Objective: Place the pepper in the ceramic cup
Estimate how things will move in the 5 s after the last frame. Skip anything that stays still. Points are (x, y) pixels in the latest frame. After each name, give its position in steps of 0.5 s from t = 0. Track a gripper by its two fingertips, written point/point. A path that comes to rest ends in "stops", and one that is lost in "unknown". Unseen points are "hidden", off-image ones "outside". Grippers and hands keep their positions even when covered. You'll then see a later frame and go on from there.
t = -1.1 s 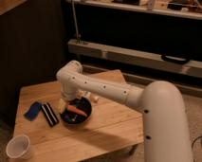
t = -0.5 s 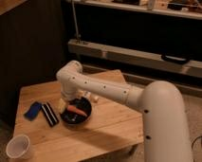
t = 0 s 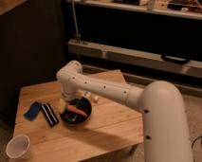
robot's right gripper: (62, 110)/(78, 98) (62, 110)/(78, 98) (62, 110)/(78, 98) (62, 110)/(77, 98) (62, 111)/(77, 98) (63, 111)/(77, 97) (63, 110)/(76, 96) (64, 114)/(78, 101) (66, 115)/(76, 104) (71, 110)/(73, 108) (71, 108)/(71, 107)

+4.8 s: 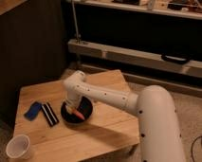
orange pepper: (75, 112) (71, 107) (57, 98) (34, 100) (23, 108) (21, 113) (18, 116) (13, 118) (5, 124) (2, 133) (4, 141)
robot's right gripper: (71, 110)/(72, 109) (68, 103)/(69, 102) (55, 93)/(55, 92) (27, 97)/(28, 96) (16, 108)/(16, 107) (17, 111)/(17, 110) (12, 115)/(12, 114) (11, 116)/(11, 114) outside outside outside

